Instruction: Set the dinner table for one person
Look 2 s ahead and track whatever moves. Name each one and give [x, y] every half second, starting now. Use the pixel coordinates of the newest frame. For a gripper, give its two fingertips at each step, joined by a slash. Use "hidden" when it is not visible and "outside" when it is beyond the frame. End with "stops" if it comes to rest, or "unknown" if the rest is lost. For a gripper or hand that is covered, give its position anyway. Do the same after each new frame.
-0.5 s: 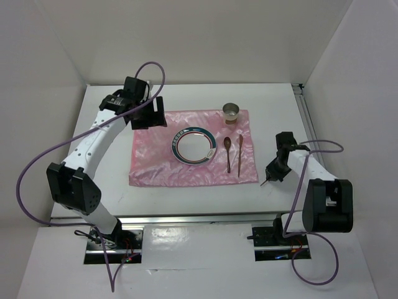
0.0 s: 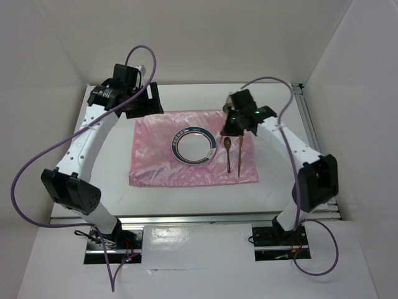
copper fork: [226, 126] [157, 129] [156, 143] stops
robot's left gripper: [144, 115]/[163, 111] [130, 107]/[149, 101] [126, 110]/[144, 103] [119, 108]/[138, 100] [109, 122]/[130, 115]
robot's right gripper: [222, 133]/[223, 133] [157, 145]/[158, 145] [152, 155]/[157, 156] [159, 129]/[177, 129] [267, 141]/[286, 154]

